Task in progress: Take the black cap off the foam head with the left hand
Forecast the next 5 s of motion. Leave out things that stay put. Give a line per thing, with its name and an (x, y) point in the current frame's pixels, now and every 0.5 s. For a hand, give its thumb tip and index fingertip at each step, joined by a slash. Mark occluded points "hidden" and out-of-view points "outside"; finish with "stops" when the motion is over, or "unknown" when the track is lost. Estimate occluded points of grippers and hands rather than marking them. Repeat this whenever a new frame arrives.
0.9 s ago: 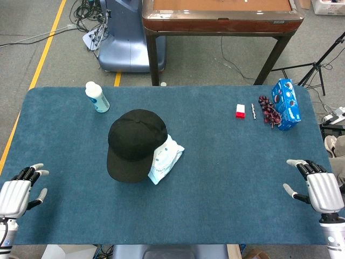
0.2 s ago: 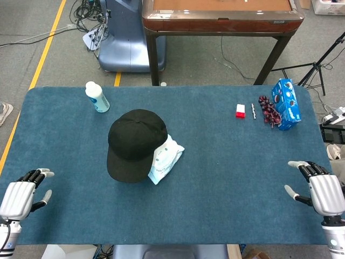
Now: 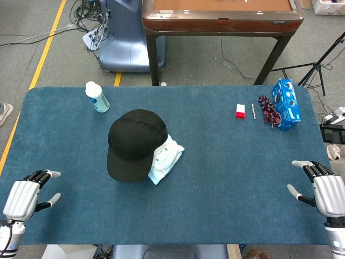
black baseball cap: (136, 145) (136, 145) (136, 145) (136, 145) (136, 145) (137, 144) (137, 142) (137, 140) (137, 138) (137, 132) (138, 125)
left robot hand: (60, 194)/(60, 174) (92, 194)/(94, 179) (107, 185)/(109, 169) (113, 183)/(116, 168) (117, 180)/(118, 165) (118, 179)/(119, 163) (116, 175)/(119, 162) (115, 172)/(118, 163) (113, 168)/(116, 161) (111, 157)/(112, 151) (109, 145)/(110, 140)
right robot hand: (288, 185)/(292, 162) (294, 185)/(300, 161) (299, 185)/(306, 161) stops

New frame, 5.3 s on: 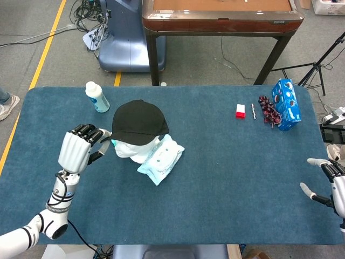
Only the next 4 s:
black baseball cap: (139, 122) (137, 117) (134, 105) (116, 105) (95, 107) (75, 124) (77, 146) (78, 161) (79, 165)
left robot hand: (109, 140)/(111, 135) (106, 132)/(107, 126) (105, 119)/(104, 113) (89, 118)/(88, 111) (68, 119)/(68, 112) (54, 143)/(54, 137) (56, 167)/(60, 159) (48, 184)/(56, 167) (44, 190)/(48, 175)
right robot hand: (301, 183)/(307, 160) (300, 183)/(307, 160) (300, 182)/(307, 160) (300, 182)/(306, 160) (299, 182)/(305, 160) (297, 182)/(303, 159) (296, 182)/(301, 160) (295, 182)/(300, 160) (294, 182)/(298, 160)

